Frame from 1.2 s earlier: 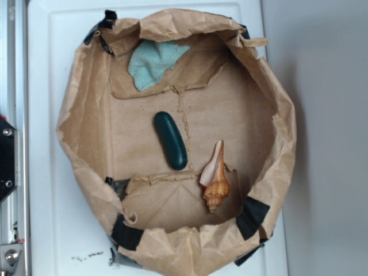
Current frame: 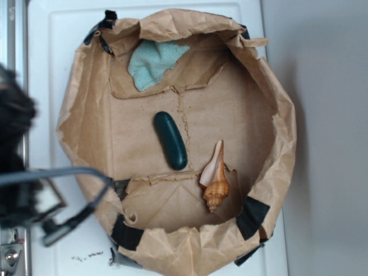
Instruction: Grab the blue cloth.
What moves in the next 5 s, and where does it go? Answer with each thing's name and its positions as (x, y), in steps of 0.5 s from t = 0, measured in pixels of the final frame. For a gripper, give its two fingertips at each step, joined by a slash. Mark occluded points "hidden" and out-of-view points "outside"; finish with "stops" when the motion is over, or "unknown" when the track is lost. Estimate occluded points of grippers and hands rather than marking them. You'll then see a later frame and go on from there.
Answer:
robot's right gripper: (4, 132)/(42, 208) (63, 146)/(110, 212) (69, 150)/(118, 212) (134, 160)/(179, 205) (151, 121)/(193, 165) (159, 114)/(197, 152) (162, 119)/(200, 156) (184, 120)/(222, 154) (198, 104)/(236, 135) (175, 99)/(215, 132) (152, 87)/(195, 115)

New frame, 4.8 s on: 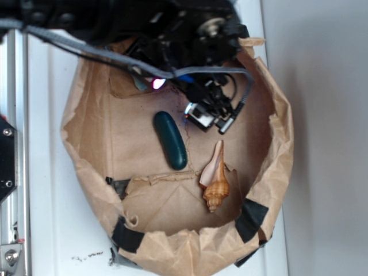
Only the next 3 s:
light blue cloth: (154, 62) (154, 62) (154, 62) hidden hidden hidden (170, 75)
robot's right gripper: (159, 92)/(200, 123) (145, 72)/(191, 93) (139, 72)/(184, 89) (157, 82)/(193, 92) (156, 94)/(175, 100) (158, 98)/(171, 106) (158, 100)/(169, 110)

